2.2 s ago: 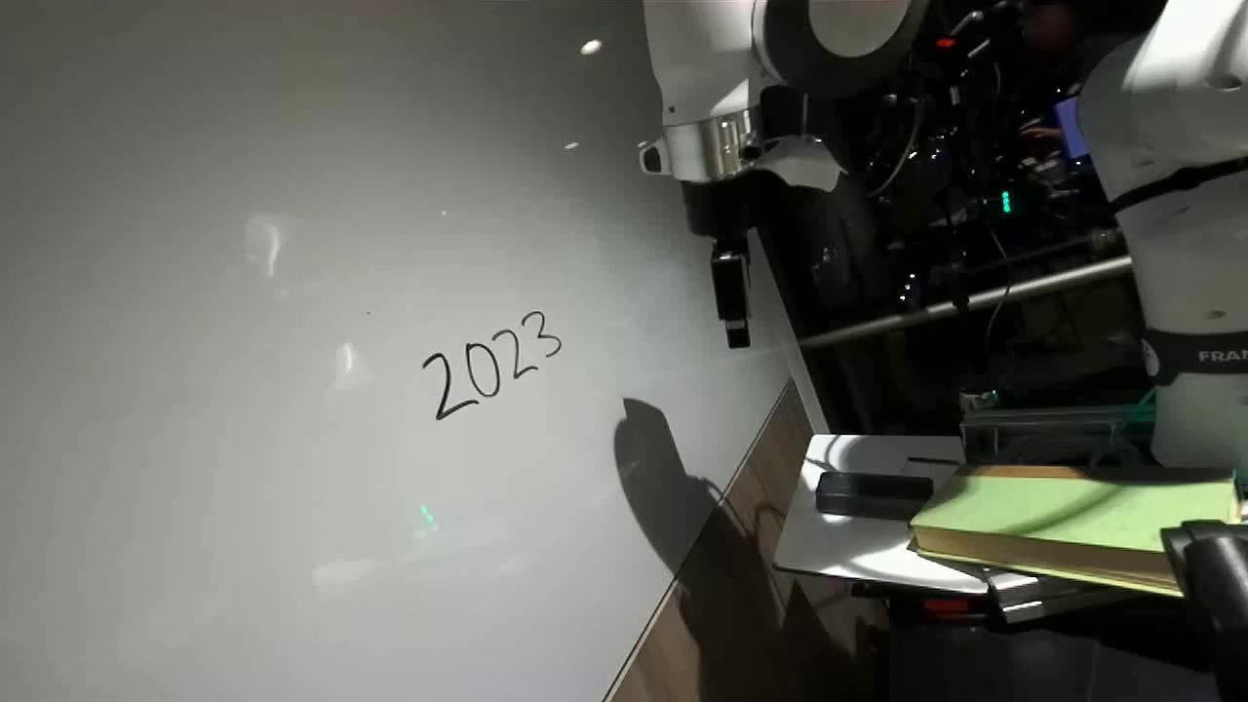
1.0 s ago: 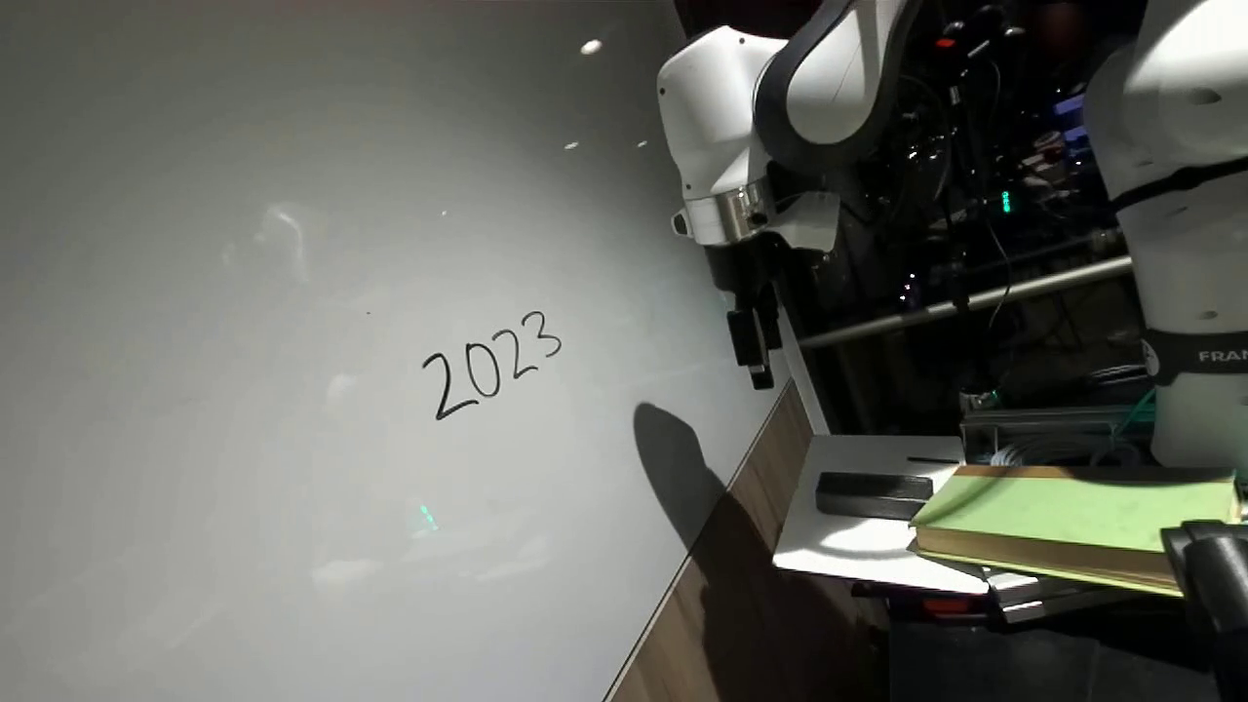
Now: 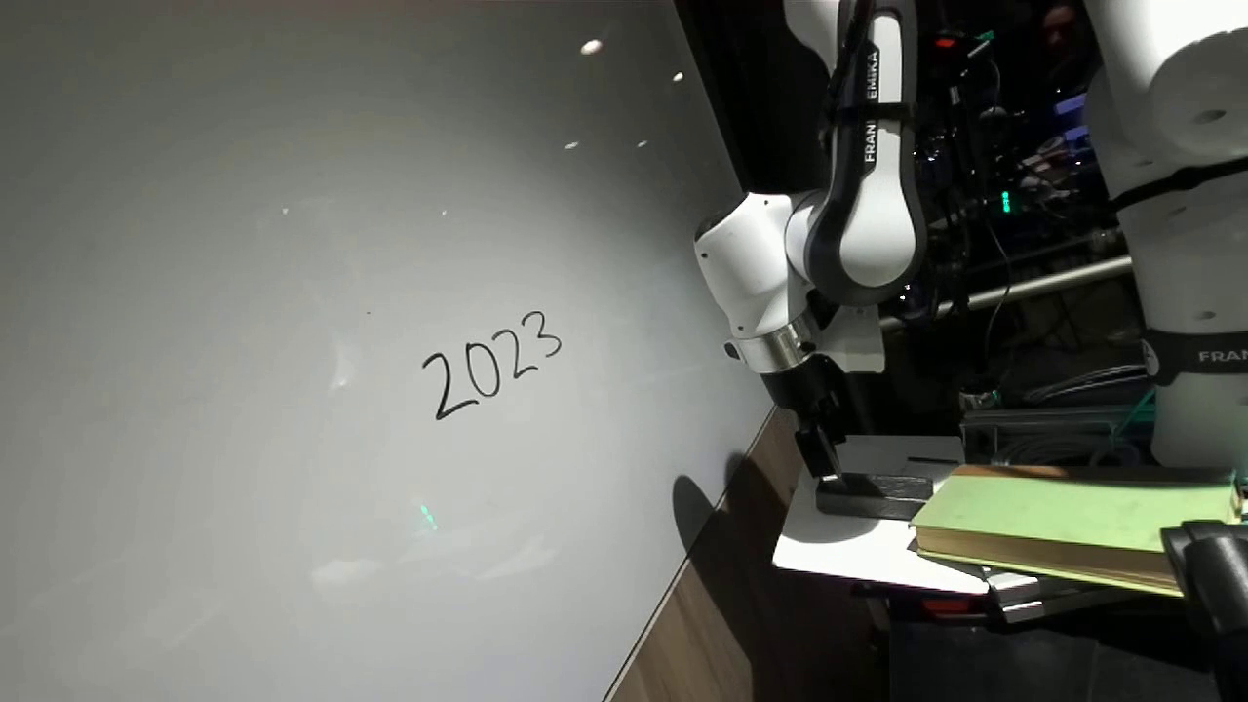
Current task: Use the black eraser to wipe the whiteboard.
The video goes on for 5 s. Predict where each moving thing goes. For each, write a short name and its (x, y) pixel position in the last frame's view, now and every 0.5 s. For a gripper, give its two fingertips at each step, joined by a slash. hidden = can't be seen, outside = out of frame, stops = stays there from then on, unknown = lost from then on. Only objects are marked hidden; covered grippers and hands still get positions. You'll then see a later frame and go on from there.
black eraser: (874, 495) (879, 497) (875, 493) (871, 493) (870, 493) (870, 493) (870, 493) (834, 472) (785, 444) (710, 377) (624, 303)
gripper: (836, 442)/(837, 487) (840, 468)/(841, 489) (827, 472)/(827, 485) (808, 467)/(808, 469) (816, 455)/(817, 471) (834, 449)/(844, 487) (853, 452)/(870, 493) (873, 471)/(887, 499) (829, 469)/(842, 494) (728, 368)/(728, 388) (634, 286)/(622, 300)

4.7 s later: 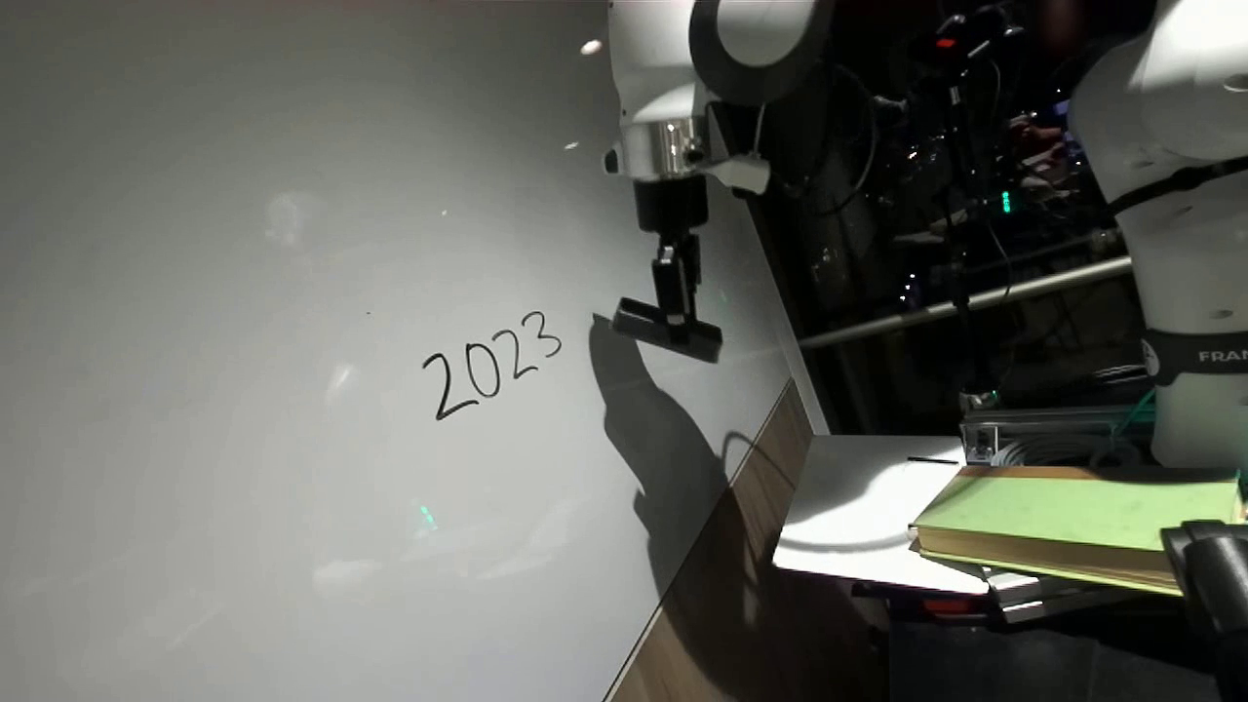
black eraser: (667, 330) (605, 293) (577, 296) (584, 337) (591, 377) (585, 390) (564, 349) (539, 306) (504, 316) (464, 337) (425, 358)
gripper: (685, 323)/(679, 339) (630, 292)/(616, 307) (603, 292)/(583, 310) (602, 320)/(581, 338) (613, 372)/(592, 394) (611, 390)/(590, 413) (590, 351)/(567, 371) (564, 301)/(539, 319) (530, 305)/(503, 324) (484, 345)/(452, 367) (440, 355)/(403, 378)

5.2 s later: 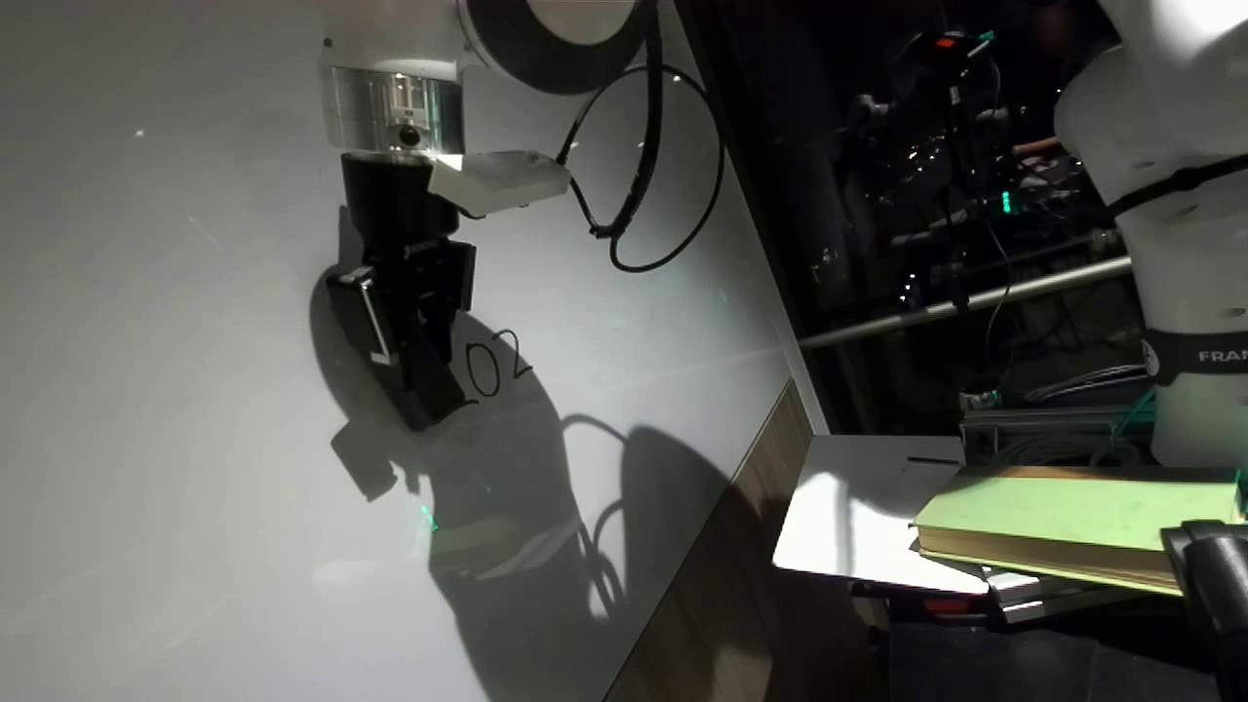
black eraser: (409, 367) (442, 381) (500, 373) (546, 361) (584, 349) (637, 345) (710, 378) (787, 430) (838, 472) (835, 482) (835, 482)
gripper: (439, 360)/(403, 384) (467, 374)/(436, 401) (527, 369)/(502, 394) (571, 358)/(549, 381) (603, 346)/(585, 368) (651, 343)/(637, 363) (728, 371)/(721, 394) (828, 420)/(829, 447) (848, 454)/(851, 481) (831, 450)/(835, 493) (796, 417)/(795, 455)

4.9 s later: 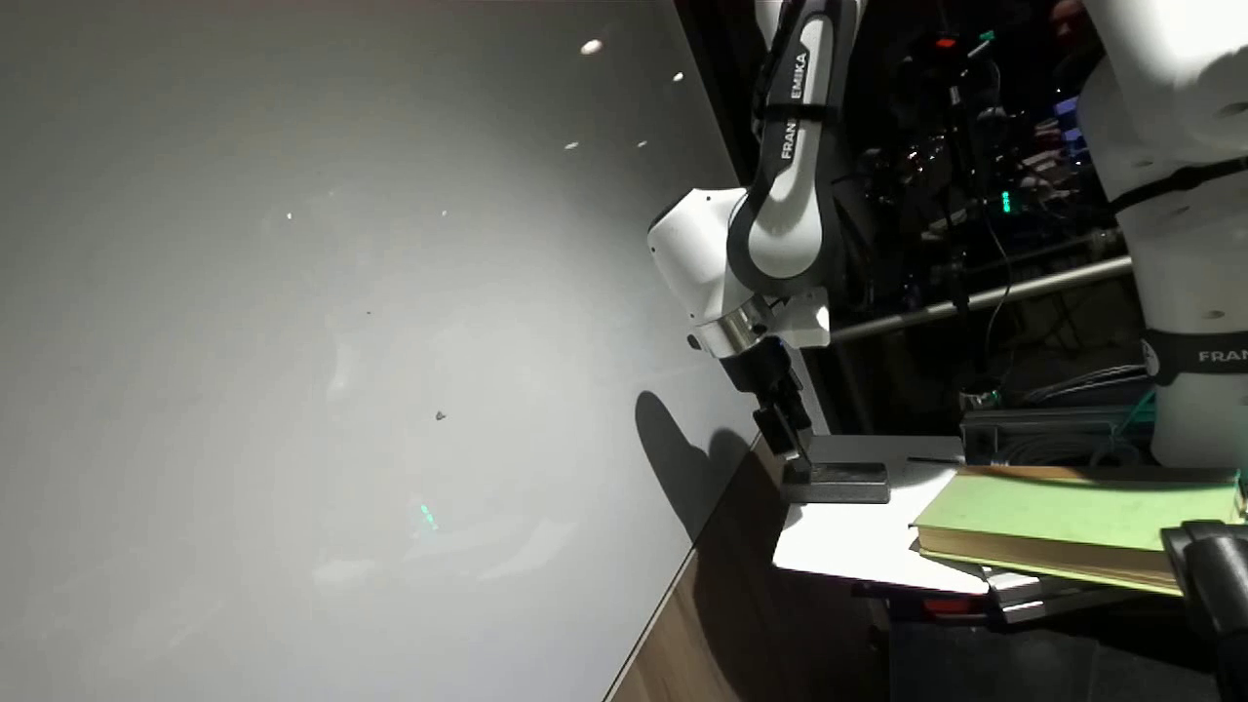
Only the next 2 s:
gripper: (803, 427)/(803, 466) (769, 355)/(765, 384) (762, 311)/(769, 337) stops

